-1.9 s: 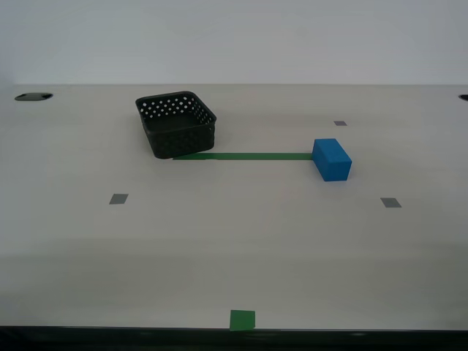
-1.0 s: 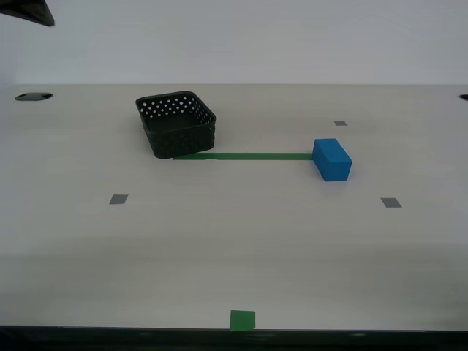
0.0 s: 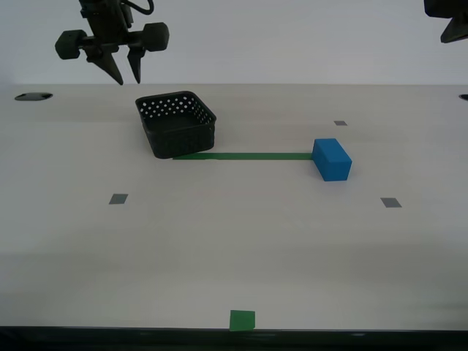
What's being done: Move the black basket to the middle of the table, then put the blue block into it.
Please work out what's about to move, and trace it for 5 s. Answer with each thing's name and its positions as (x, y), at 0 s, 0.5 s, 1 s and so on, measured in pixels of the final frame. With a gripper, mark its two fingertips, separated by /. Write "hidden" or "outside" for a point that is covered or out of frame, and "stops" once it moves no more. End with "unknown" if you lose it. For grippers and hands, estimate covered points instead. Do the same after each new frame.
black perforated basket: (177, 125) (177, 125) (176, 125) (211, 132) (247, 140) (244, 148) (241, 154) stops
robot's left gripper: (124, 85)/(139, 84) (131, 126)/(153, 123) (149, 136)/(150, 136) (177, 136)/(177, 136) (218, 141)/(218, 141) (206, 145)/(218, 144) (201, 62)/(206, 63) (128, 44)/(128, 44) (125, 44)/(125, 44) stops
robot's right gripper: (441, 41)/(441, 41) (439, 39)/(439, 39) (439, 39)/(439, 39) (438, 39)/(438, 39) (439, 41)/(439, 41) (438, 41)/(438, 41) (414, 56)/(415, 56) (356, 124)/(356, 124) (327, 125)/(336, 127) (321, 129)/(357, 130) (316, 181)/(348, 180)

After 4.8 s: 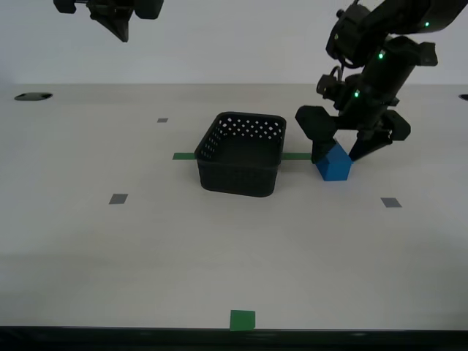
blue block: (332, 159) (332, 156) (298, 127) (264, 97) (237, 88) (238, 156) stops
robot's right gripper: (314, 162)/(346, 162) (319, 170)/(337, 170) (282, 90)/(299, 92) (227, 86)/(246, 87) (220, 86)/(251, 87) stops

